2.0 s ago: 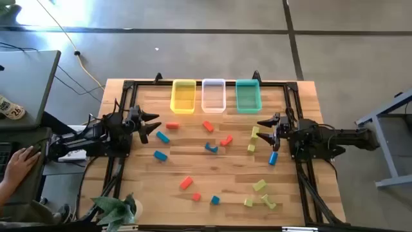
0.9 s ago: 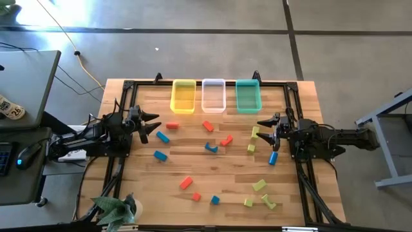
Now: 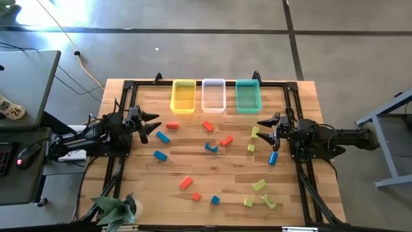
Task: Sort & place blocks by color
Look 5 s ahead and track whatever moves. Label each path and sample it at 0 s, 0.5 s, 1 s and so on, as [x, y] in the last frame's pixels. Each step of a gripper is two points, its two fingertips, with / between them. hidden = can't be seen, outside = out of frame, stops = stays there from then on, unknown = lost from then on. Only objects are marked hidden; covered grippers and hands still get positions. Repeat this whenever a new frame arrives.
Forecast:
robot's right gripper: [256, 133]/[257, 124] [256, 133]/[257, 124] [256, 133]/[257, 124] [256, 133]/[257, 124] [257, 132]/[257, 123] [266, 113]/[265, 108] [270, 101]/[273, 97] [254, 116]/[262, 117] [249, 128]/[259, 131] [250, 133]/[261, 136] [253, 136]/[259, 137]

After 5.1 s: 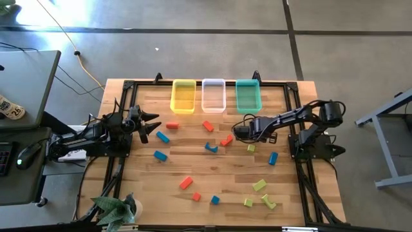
green rectangular block: hidden hidden [243, 101] [248, 89] [247, 91] [244, 97] [242, 101] stops
robot's left gripper: [160, 116]/[162, 123] [157, 112]/[159, 119] [162, 108]/[165, 115] [163, 111]/[166, 119] [158, 127]/[158, 136] [160, 133]/[158, 142] [163, 133]/[159, 140] [165, 134]/[160, 141] [165, 138]/[162, 142] [169, 137]/[168, 139] [183, 118]/[183, 121]
robot's right gripper: [254, 136]/[258, 136] [249, 132]/[253, 132] [244, 106]/[247, 105] [251, 90]/[254, 89] [246, 100]/[249, 100] [244, 102]/[249, 101] [243, 98]/[247, 97] [241, 98]/[244, 98] [237, 103]/[241, 103] [234, 109]/[238, 108] [233, 114]/[236, 113]

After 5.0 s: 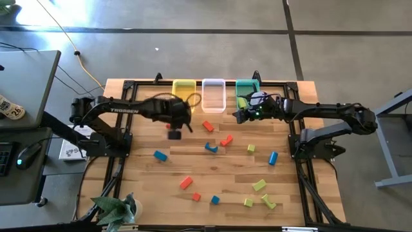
robot's left gripper: [183, 118]/[183, 121] [183, 96]/[185, 99] [181, 96]/[184, 99] [182, 98]/[186, 103] [184, 112]/[187, 118] [181, 132]/[182, 139] [180, 139]/[182, 146] [179, 142]/[182, 148] [179, 142]/[182, 148] [179, 140]/[182, 146] [177, 130]/[180, 137]
robot's right gripper: [233, 114]/[236, 113] [232, 116]/[235, 115] [232, 120]/[235, 119] [232, 127]/[235, 124] [231, 135]/[232, 128] [227, 139]/[226, 132] [226, 145]/[225, 138] [227, 148]/[225, 141] [226, 145]/[226, 144] [215, 131]/[215, 130] [212, 103]/[212, 102]

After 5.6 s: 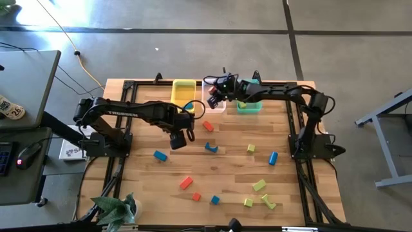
red arch block: [214, 90] [213, 95] [210, 100] [209, 101] [209, 101] [209, 101] [209, 101] [209, 101] hidden [209, 101] [209, 101]
robot's left gripper: [177, 125]/[180, 133] [178, 126]/[179, 134] [176, 132]/[177, 139] [169, 138]/[168, 146] [161, 146]/[158, 153] [158, 150]/[155, 157] [160, 151]/[157, 158] [160, 153]/[157, 157] [163, 150]/[162, 154] [172, 130]/[171, 135] [180, 106]/[181, 110]
robot's right gripper: [210, 94]/[211, 94] [210, 98]/[212, 97] [210, 99]/[213, 97] [209, 99]/[212, 98] [209, 93]/[211, 91] [208, 94]/[210, 91] [207, 94]/[210, 92] [207, 95]/[210, 92] [207, 106]/[210, 103] [212, 124]/[214, 121] [216, 136]/[219, 133]

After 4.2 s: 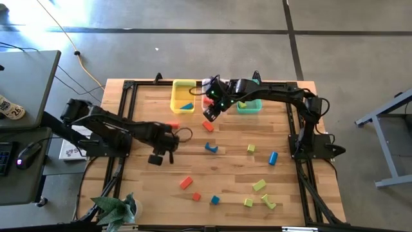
robot's left gripper: [167, 144]/[165, 149] [175, 120]/[175, 124] [183, 99]/[185, 103] [184, 95]/[186, 99] [182, 96]/[186, 101] [182, 93]/[186, 101] [189, 93]/[193, 101] [192, 99]/[197, 107] [193, 108]/[197, 116] [193, 120]/[196, 129] [194, 123]/[196, 132]
robot's right gripper: [210, 113]/[213, 111] [212, 129]/[214, 127] [224, 139]/[227, 137] [238, 145]/[242, 143] [243, 147]/[247, 144] [243, 143]/[246, 140] [244, 140]/[246, 137] [262, 155]/[265, 152] [263, 181]/[268, 176] [266, 202]/[271, 197] [264, 205]/[270, 200]

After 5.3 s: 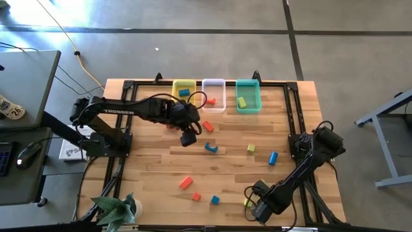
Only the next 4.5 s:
robot's left gripper: [194, 121]/[196, 131] [193, 116]/[196, 126] [191, 107]/[195, 116] [189, 103]/[193, 112] [188, 101]/[193, 109] [184, 104]/[189, 112] [174, 118]/[179, 125] [168, 126]/[171, 134] [169, 122]/[170, 130] [172, 125]/[172, 133]
robot's right gripper: [265, 204]/[268, 201] [255, 200]/[255, 200] [244, 168]/[244, 168] [241, 121]/[242, 120] [246, 94]/[246, 94] [244, 99]/[244, 99] [245, 100]/[246, 100] [243, 99]/[245, 97] [238, 89]/[240, 87] [237, 87]/[239, 85]

